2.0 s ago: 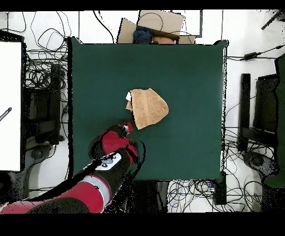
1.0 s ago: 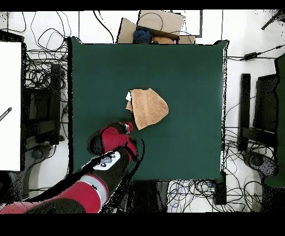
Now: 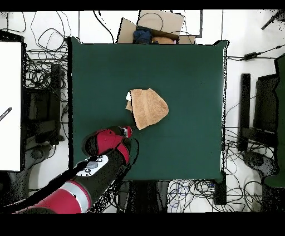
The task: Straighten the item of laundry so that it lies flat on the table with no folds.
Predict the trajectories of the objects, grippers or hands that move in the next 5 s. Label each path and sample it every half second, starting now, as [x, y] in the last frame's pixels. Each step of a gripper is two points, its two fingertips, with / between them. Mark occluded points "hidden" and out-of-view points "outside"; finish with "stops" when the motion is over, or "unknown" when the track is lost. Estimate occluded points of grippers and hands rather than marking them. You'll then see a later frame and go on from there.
gripper: [128, 127]/[135, 126] [135, 126]/[142, 126] [129, 126]/[136, 125] [134, 125]/[141, 125] [135, 127]/[142, 127] [138, 122]/[145, 122] [141, 118]/[148, 119] [140, 119]/[147, 120] stops

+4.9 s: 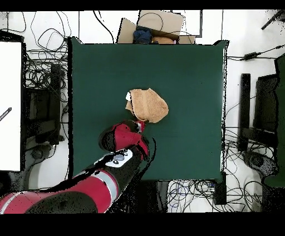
tan towel: [148, 105] [148, 105] [147, 105] [147, 105] [146, 105] [146, 106] [144, 107] [143, 111] [140, 115] [139, 116] [138, 118]
gripper: [139, 120]/[146, 120] [138, 121]/[145, 120] [137, 120]/[144, 120] [137, 120]/[145, 120] [141, 121]/[141, 121] [138, 121]/[139, 121] [138, 121]/[138, 121] [134, 127]/[134, 127] [129, 130]/[130, 130] [127, 130]/[128, 130] [127, 132]/[127, 132]

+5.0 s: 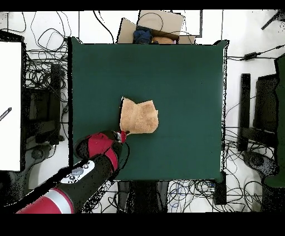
tan towel: [138, 118] [137, 119] [134, 123] [132, 128] [125, 132] [122, 131] [122, 132] [125, 133] [125, 134] stops
gripper: [127, 132]/[127, 132] [125, 134]/[126, 134] [122, 140]/[123, 140] [120, 149]/[120, 149] [113, 155]/[113, 155] [109, 153]/[109, 153] [118, 150]/[119, 150] [133, 148]/[133, 148] [135, 149]/[135, 149] [134, 148]/[134, 149] [139, 143]/[139, 143]

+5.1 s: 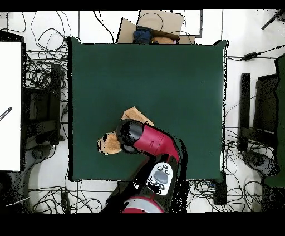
tan towel: [128, 134] [129, 136] [130, 136] [134, 138] [136, 140] [138, 139] [139, 139] [142, 138] [148, 137] [152, 136] [153, 135]
gripper: [140, 143]/[140, 143] [142, 146]/[142, 146] [147, 150]/[147, 150] [157, 154]/[157, 155] [163, 155]/[163, 155] [167, 150]/[167, 150] [167, 149]/[168, 149] [171, 144]/[171, 144] [178, 139]/[179, 139] [181, 135]/[181, 135] [183, 131]/[183, 131]

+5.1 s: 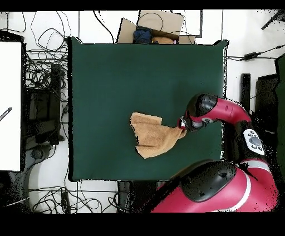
tan towel: [154, 135] [159, 132] [169, 126] [172, 121] [173, 118] [182, 106] [186, 103] [188, 102] [190, 100] [193, 97] [198, 93]
gripper: [183, 131]/[183, 132] [188, 124]/[189, 124] [196, 113]/[196, 113] [199, 103]/[200, 103] [197, 98]/[198, 98] [206, 93]/[206, 93] [214, 91]/[214, 91] [215, 90]/[215, 90] [217, 88]/[218, 88] [220, 85]/[220, 85] [224, 83]/[225, 83]

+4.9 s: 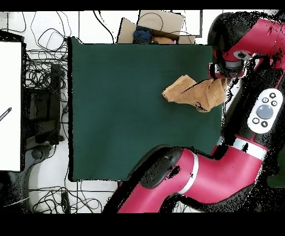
tan towel: [197, 94] [202, 89] [208, 86] [206, 85] [204, 82] [200, 83] [193, 89] hidden hidden [183, 97] [178, 100]
gripper: [224, 83]/[225, 83] [229, 78]/[229, 78] [237, 75]/[237, 75] [234, 72]/[234, 72] [232, 58]/[233, 58] [218, 67]/[218, 67] [204, 81]/[204, 81] [196, 91]/[197, 91] [193, 94]/[193, 94] [186, 96]/[186, 96] [176, 101]/[177, 101]

